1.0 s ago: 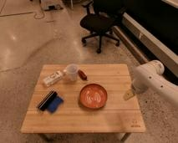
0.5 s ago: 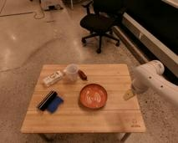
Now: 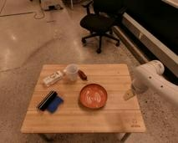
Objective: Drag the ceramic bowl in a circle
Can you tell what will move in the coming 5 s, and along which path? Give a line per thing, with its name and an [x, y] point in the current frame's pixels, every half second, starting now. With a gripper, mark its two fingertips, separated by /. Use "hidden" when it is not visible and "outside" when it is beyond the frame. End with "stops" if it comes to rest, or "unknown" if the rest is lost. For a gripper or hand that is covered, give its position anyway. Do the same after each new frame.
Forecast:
orange ceramic bowl: [93, 96] [93, 96] [93, 96] [93, 96] [93, 96] [93, 96] [93, 96] [89, 97] [90, 104] stops
robot's right gripper: [125, 97]/[141, 89] [125, 97]/[141, 89] [119, 98]/[134, 90] [114, 100]/[129, 91] [108, 100]/[122, 91] [102, 100]/[115, 91] [97, 100]/[110, 91] [100, 98]/[104, 95] [102, 103]/[106, 100] [103, 103]/[107, 99] [100, 104]/[110, 95]

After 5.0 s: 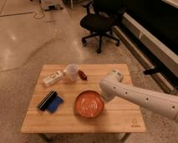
orange ceramic bowl: [90, 104] [90, 104] [90, 104] [90, 104] [90, 106] [95, 107] [93, 98] [96, 97] [99, 96] [102, 96] [102, 97]
robot's right gripper: [100, 104]/[110, 95] [96, 107]/[108, 95] [95, 109]/[108, 97] [97, 107]/[105, 100] [101, 102]/[103, 99] [103, 98]/[106, 96] [100, 90]/[103, 88] [103, 88]/[105, 86] [108, 88]/[111, 86] [108, 89]/[114, 85] [106, 90]/[111, 85]

